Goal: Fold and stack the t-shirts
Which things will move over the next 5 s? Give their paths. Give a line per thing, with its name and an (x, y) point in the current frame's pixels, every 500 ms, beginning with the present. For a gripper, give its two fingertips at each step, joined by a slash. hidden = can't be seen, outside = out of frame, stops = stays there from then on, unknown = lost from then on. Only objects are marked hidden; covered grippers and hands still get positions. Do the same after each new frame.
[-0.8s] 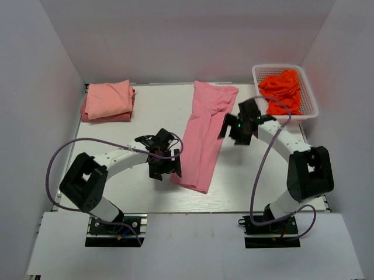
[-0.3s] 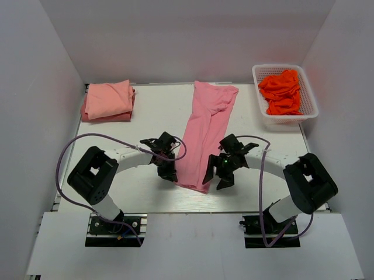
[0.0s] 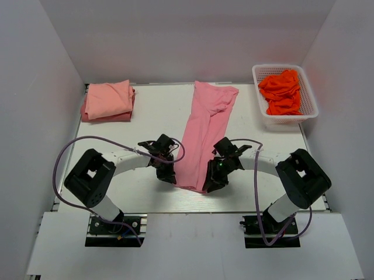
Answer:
pink t-shirt: (205, 135) (203, 139) (203, 132) (201, 127) (202, 125) (202, 124) (203, 123) (203, 123) (203, 123) (203, 126) (202, 134)
robot's left gripper: (175, 183)/(175, 182) (171, 194)/(172, 193) (182, 170)/(183, 169) (188, 128)/(189, 128) (192, 120)/(192, 120) (192, 113)/(192, 113) (187, 117)/(193, 114) (172, 123)/(187, 116) (173, 147)/(183, 143) (183, 150)/(183, 150) (179, 163)/(179, 163)
robot's right gripper: (203, 189)/(208, 191) (209, 198)/(209, 198) (205, 179)/(205, 179) (208, 136)/(208, 136) (214, 126)/(214, 126) (219, 125)/(219, 125) (220, 124)/(221, 124) (216, 119)/(230, 126) (209, 150)/(222, 157) (213, 157)/(213, 157) (219, 165)/(219, 165)

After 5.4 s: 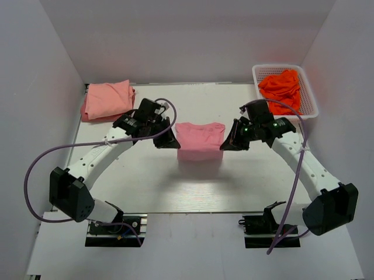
pink t-shirt: (200, 141) (200, 140) (200, 136) (200, 136) (200, 136) (193, 130) (164, 105) (139, 94) (121, 94) (113, 97) (110, 100)
robot's left gripper: (179, 147)/(179, 147) (182, 123)/(182, 123) (182, 116)/(182, 116) (169, 123)/(185, 118) (176, 137)/(189, 136) (182, 134)/(183, 134) (161, 100)/(162, 100) (131, 78)/(132, 79) (109, 80)/(110, 80) (95, 88)/(97, 89) (82, 89)/(101, 87)
robot's right gripper: (221, 148)/(221, 148) (221, 129)/(221, 129) (219, 121)/(219, 121) (216, 114)/(229, 122) (220, 124)/(235, 132) (226, 131)/(241, 138) (231, 132)/(246, 139) (231, 131)/(247, 138) (230, 126)/(246, 133) stops

